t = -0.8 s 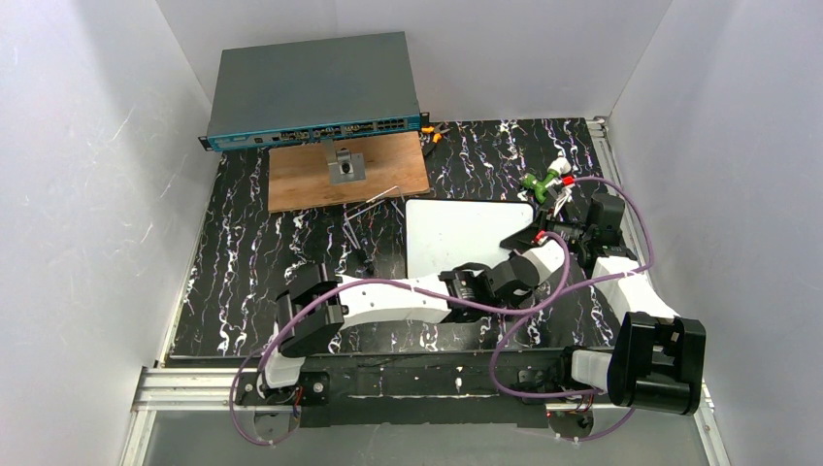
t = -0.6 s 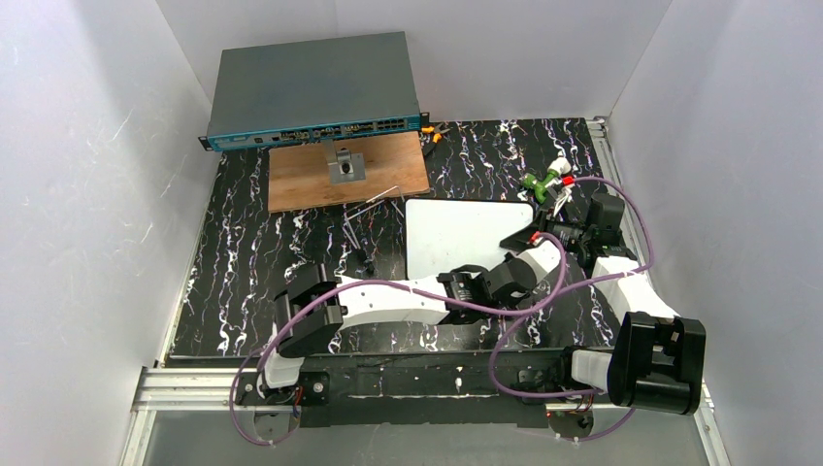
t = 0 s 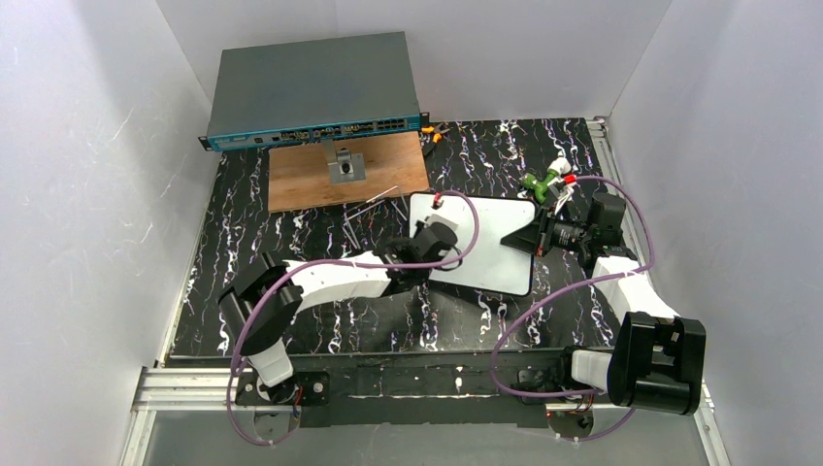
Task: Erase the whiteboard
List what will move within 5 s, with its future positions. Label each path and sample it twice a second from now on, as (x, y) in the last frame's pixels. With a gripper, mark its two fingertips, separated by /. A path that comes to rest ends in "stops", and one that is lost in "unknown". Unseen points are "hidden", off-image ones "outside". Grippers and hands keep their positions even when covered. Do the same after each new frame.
black-framed whiteboard: (472, 241) (473, 241) (475, 243) (490, 239) (511, 233) (507, 234) (492, 243) (465, 262) (456, 263) (452, 267) (406, 256)
yellow bone-shaped eraser: hidden (453, 224) (442, 262) (444, 282) (451, 295) hidden (455, 305) (455, 305) (455, 305) hidden (455, 305)
robot's left gripper: (429, 240)/(433, 242) (449, 231)/(452, 233) (445, 281)/(448, 283) (427, 300)/(431, 302) (428, 293)/(461, 302) (423, 285)/(455, 294) (387, 261)/(415, 272) (398, 276)/(412, 283) (414, 273)/(417, 277) (405, 276)/(405, 277) (362, 261)/(364, 262)
robot's right gripper: (501, 238)/(501, 238) (503, 237)/(503, 237) (503, 241)/(503, 241) (525, 233)/(525, 233) (540, 231)/(540, 231) (538, 231)/(538, 231) (520, 243)/(520, 243) (499, 252)/(499, 252) (496, 251)/(496, 251) (496, 254)/(495, 246) (517, 237)/(523, 228)

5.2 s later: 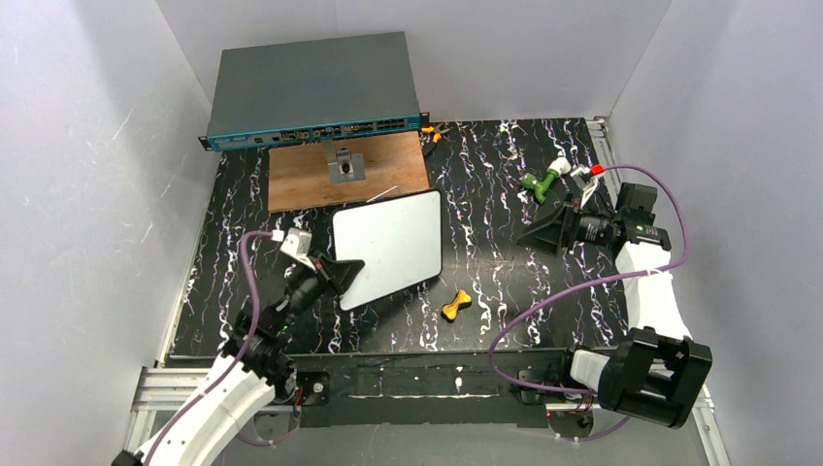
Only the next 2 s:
black-framed whiteboard: (388, 248) (408, 212) (402, 197) (389, 195) (379, 197)
robot's left gripper: (362, 260)/(364, 260) (381, 220)/(382, 221) (383, 203)/(385, 204) (364, 204)/(365, 205) (351, 209)/(352, 210)

